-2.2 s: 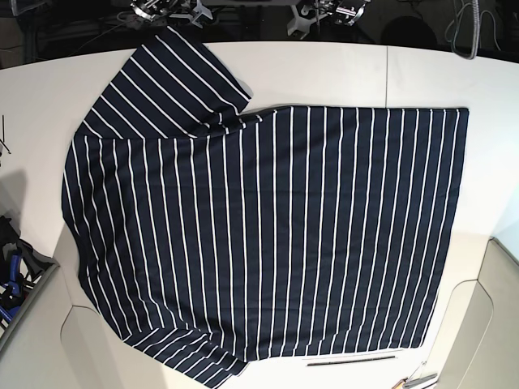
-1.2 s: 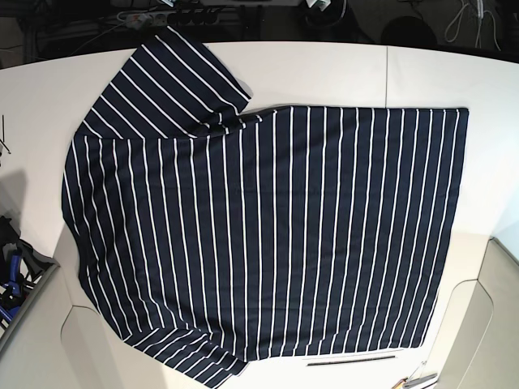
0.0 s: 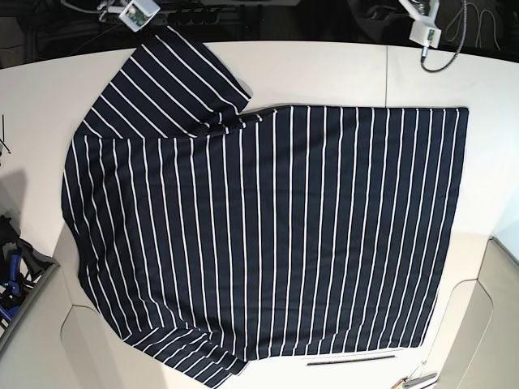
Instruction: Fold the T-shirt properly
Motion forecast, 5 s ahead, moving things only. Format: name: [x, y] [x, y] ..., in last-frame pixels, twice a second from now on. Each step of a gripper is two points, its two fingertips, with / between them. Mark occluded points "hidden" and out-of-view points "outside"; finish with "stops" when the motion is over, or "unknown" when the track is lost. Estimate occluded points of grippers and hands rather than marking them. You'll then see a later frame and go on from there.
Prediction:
navy striped T-shirt: [258, 217] [258, 217] [258, 217] [258, 217] [258, 217] [258, 217] [258, 217] [258, 217] [258, 219] [259, 232] [262, 256]
robot's left gripper: [365, 18]/[354, 14] [420, 49]/[397, 41] [428, 68]/[404, 59] [438, 80]/[410, 69] [473, 121]/[446, 115] [482, 119]/[461, 120] [459, 117]/[437, 115] [450, 118]/[447, 118] [465, 131]/[463, 131] [468, 162]/[466, 162] [482, 203]/[480, 203]
robot's right gripper: outside [118, 73]/[94, 80] [105, 79]/[82, 80] [131, 81]/[111, 81] [145, 79]/[126, 79] [145, 79]/[127, 78] [151, 78]/[133, 77] [145, 75]/[145, 75] [132, 91]/[132, 91] [122, 142]/[121, 142] [112, 206]/[111, 206]

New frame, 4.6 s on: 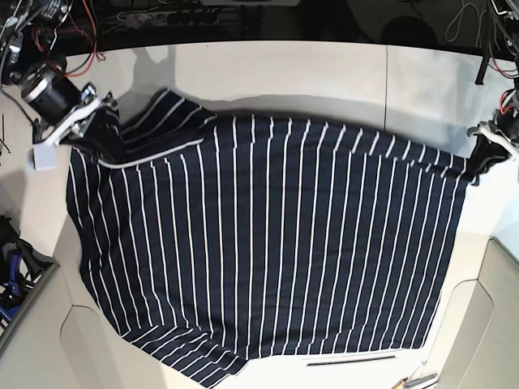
navy striped T-shirt: [259, 234] [263, 261] [264, 268] [264, 272] [264, 272] [264, 272] [264, 272] [264, 272] [264, 272] [259, 255] [254, 238]
robot's left gripper: [471, 174]/[469, 174] [479, 207]/[478, 207] [469, 221]/[467, 221] [469, 231]/[467, 231] [478, 224]/[460, 226] [496, 215]/[478, 223] [481, 200]/[463, 212] [461, 206]/[444, 218] [440, 209]/[438, 209] [439, 216]/[437, 217] [437, 176]/[434, 176]
robot's right gripper: [119, 162]/[118, 162] [114, 217]/[114, 217] [126, 255]/[126, 254] [141, 263]/[141, 263] [146, 261]/[124, 257] [84, 243]/[67, 232] [83, 207]/[68, 195] [111, 209]/[97, 198] [125, 203]/[124, 202] [118, 208]/[117, 208] [114, 166]/[113, 166]

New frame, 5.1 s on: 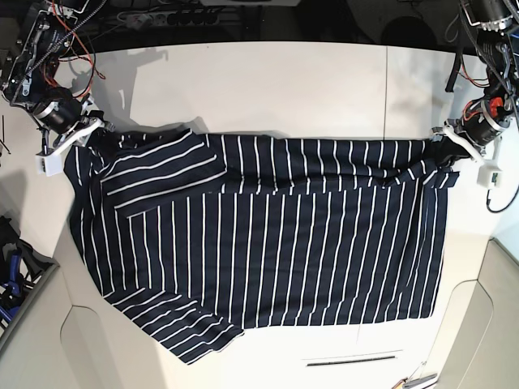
navy striped T-shirt: [253, 234] [250, 212] [248, 189] [243, 178] [238, 174] [235, 171] stops
robot's left gripper: [435, 165]/[433, 165] [452, 132]/[450, 132] [446, 114]/[444, 113] [448, 113]/[445, 112] [475, 117]/[465, 117] [498, 133]/[483, 134] [507, 143]/[491, 144] outside/[502, 176] [500, 212]/[482, 214] [473, 225]/[454, 230] [452, 220]/[431, 226]
robot's right gripper: [114, 156]/[113, 156] [104, 119]/[103, 119] [90, 99]/[89, 99] [90, 95]/[89, 95] [69, 98]/[61, 96] [20, 150]/[13, 147] [17, 161]/[3, 156] [7, 213]/outside [26, 258]/[13, 249] [44, 259]/[31, 250] [54, 241]/[36, 226]

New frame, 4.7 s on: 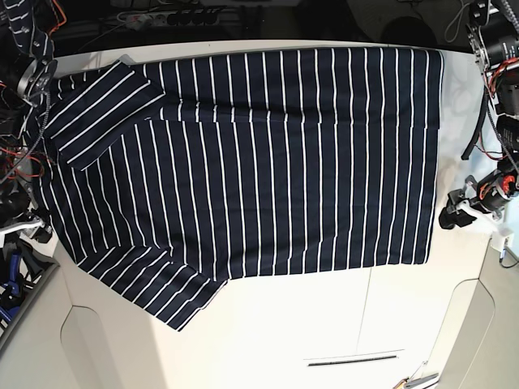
navy striped T-shirt: [235, 169] [235, 169] [235, 169] [235, 169] [235, 169] [235, 167] [233, 158] [230, 149] [230, 140] stops
robot's left gripper: [461, 222]/[440, 227] [442, 223]/[421, 228] [434, 225]/[413, 230] [432, 225]/[411, 231] [422, 222]/[421, 222] [429, 223]/[428, 223] [428, 216]/[427, 216] [439, 202]/[438, 201] [432, 165]/[430, 165] stops
robot's right gripper: [49, 243]/[37, 234] [56, 241]/[39, 226] [79, 247]/[60, 235] [93, 252]/[73, 241] [85, 243]/[84, 243] [81, 255]/[80, 254] [59, 245]/[58, 244] [52, 218]/[51, 218] [44, 182]/[42, 182] [49, 186]/[30, 183] [58, 232]/[38, 227]

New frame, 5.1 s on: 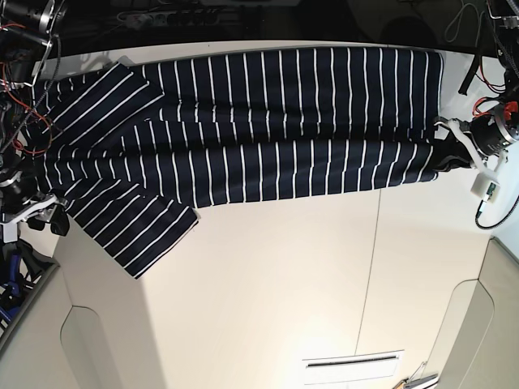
navy striped T-shirt: [230, 136] [230, 136] [230, 136] [230, 135] [232, 125] [232, 115] [231, 110] stops
robot's left gripper: [431, 166]/[430, 165] [431, 167]/[430, 167] [422, 164]/[421, 163] [426, 172]/[425, 171] [442, 168]/[441, 167] [439, 133]/[438, 132] [437, 122]/[436, 121] [437, 108]/[432, 104] [457, 123]/[446, 116] [481, 128]/[463, 122] [457, 102]/[437, 98]
robot's right gripper: [68, 235]/[48, 231] [108, 246]/[89, 241] [120, 243]/[114, 241] [116, 244]/[115, 244] [72, 216]/[71, 216] [58, 176]/[57, 176] [41, 137]/[41, 137] [46, 125]/[34, 122] outside [24, 155]/[24, 155] [44, 141]/[43, 141]

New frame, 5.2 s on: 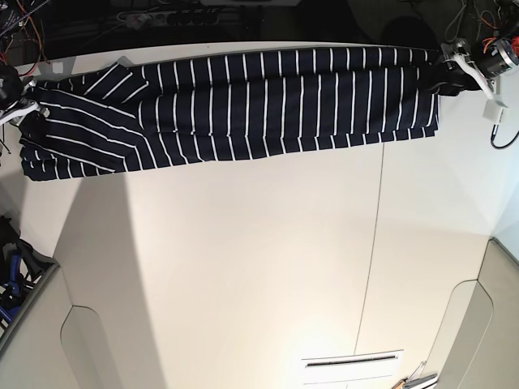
navy striped T-shirt: [231, 109] [231, 109] [230, 109] [229, 109] [227, 111] [242, 132] [260, 142] [246, 141] [234, 139] [227, 138] [222, 138]
robot's left gripper: [441, 93]/[420, 88] [444, 98]/[419, 91] [442, 99]/[416, 92] [412, 97]/[389, 88] [403, 108]/[400, 107] [425, 156]/[422, 154] [456, 188]/[453, 186] [395, 194]/[392, 191] [314, 177]/[309, 174] [270, 180]/[248, 168] [270, 179]/[247, 167]
robot's right gripper: [43, 140]/[43, 140] [43, 139]/[43, 139] [44, 140]/[44, 140] [45, 138]/[45, 138] [46, 146]/[46, 146] [14, 150]/[7, 143] [14, 150]/[7, 143] [16, 149]/[8, 142] [16, 147]/[9, 140] [17, 145]/[10, 138] [25, 145]/[24, 144]

